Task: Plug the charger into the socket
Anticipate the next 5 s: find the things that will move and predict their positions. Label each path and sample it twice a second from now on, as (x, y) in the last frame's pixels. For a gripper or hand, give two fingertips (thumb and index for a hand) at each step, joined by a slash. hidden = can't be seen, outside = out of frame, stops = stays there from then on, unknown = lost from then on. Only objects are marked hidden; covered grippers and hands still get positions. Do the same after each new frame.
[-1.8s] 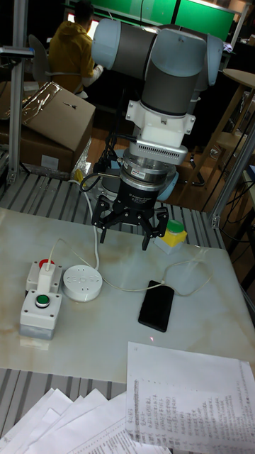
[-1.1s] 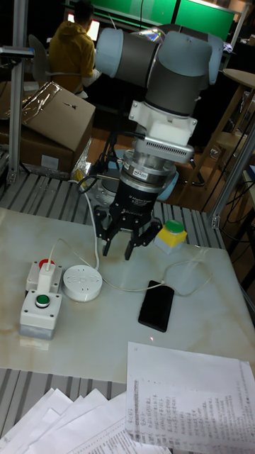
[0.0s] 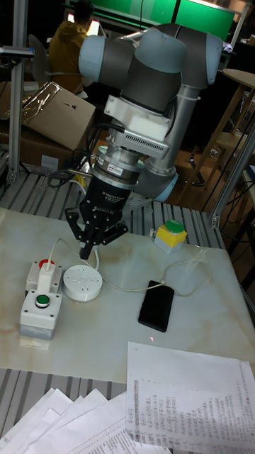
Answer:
black two-finger gripper: (82, 258)/(86, 259) (85, 259)/(89, 260) (87, 259)/(91, 260) (56, 255)/(82, 260) (36, 255)/(75, 262) (31, 262)/(68, 268) (25, 269)/(62, 274) (26, 271)/(61, 276) (28, 273)/(60, 278) (31, 274)/(59, 279) (33, 275)/(57, 279)

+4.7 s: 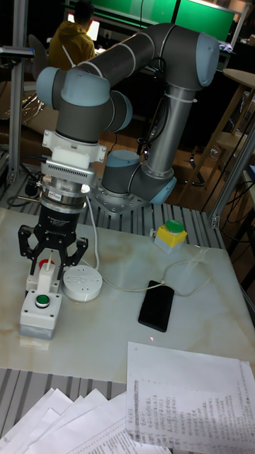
white charger: (46, 278) (46, 278) (46, 278) (53, 273) (71, 260) (88, 247) (90, 257) (91, 268) (93, 273) (96, 277) (99, 281)
round white power socket: (82, 283) (82, 283) (82, 283) (82, 283) (82, 283) (82, 283) (87, 287) (92, 291) (93, 296) (92, 303) (92, 309)
black two-finger gripper: (31, 274)/(59, 279) (34, 275)/(57, 279) (36, 275)/(55, 278) (45, 270)/(61, 273) (63, 257)/(80, 259) (80, 245)/(98, 246) (82, 254)/(98, 255) (84, 267)/(99, 267) (86, 271)/(101, 271) (89, 275)/(104, 275) (92, 279)/(108, 278)
hand on the left: outside outside outside outside outside outside outside (108, 276)/(101, 272) (128, 276)/(122, 272) (162, 275)/(156, 272) (195, 274)/(190, 272)

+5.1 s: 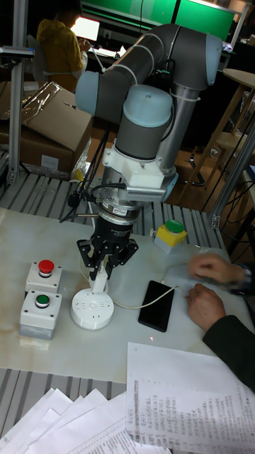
white charger: (99, 281) (96, 282) (93, 283) (93, 283) (93, 283) (93, 283) (93, 283) (94, 284) (92, 284) (91, 285) (90, 283)
black two-finger gripper: (92, 279)/(108, 278) (89, 280)/(105, 279) (86, 281)/(102, 280) (87, 281)/(102, 280) (87, 281)/(102, 280) (87, 281)/(102, 280) (88, 282)/(103, 281) (88, 283)/(103, 282) (86, 283)/(101, 282) (84, 284)/(99, 282) (83, 282)/(98, 279)
hand on the left: (195, 274)/(190, 272) (204, 286)/(200, 285) (214, 297)/(210, 297) stops
hand on the right: (204, 289)/(196, 286) (224, 320)/(214, 318) (244, 352)/(232, 350) (245, 354)/(234, 352) (246, 356)/(235, 354) stops

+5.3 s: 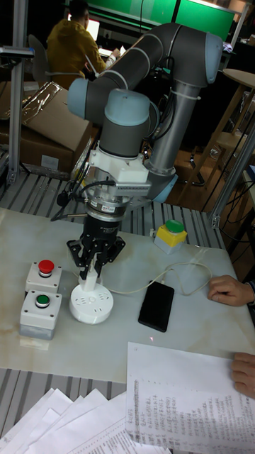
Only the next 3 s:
white charger: (89, 279) (91, 279) (93, 280) (91, 281) (90, 283) (88, 284) (88, 284)
round white power socket: (91, 304) (95, 303) (98, 303) (96, 305) (94, 307) (92, 309) (92, 309)
black two-finger gripper: (83, 278)/(98, 276) (85, 279)/(100, 276) (87, 279)/(102, 275) (80, 266)/(98, 262) (72, 254)/(95, 248) (64, 241)/(92, 235) (64, 228)/(72, 227)

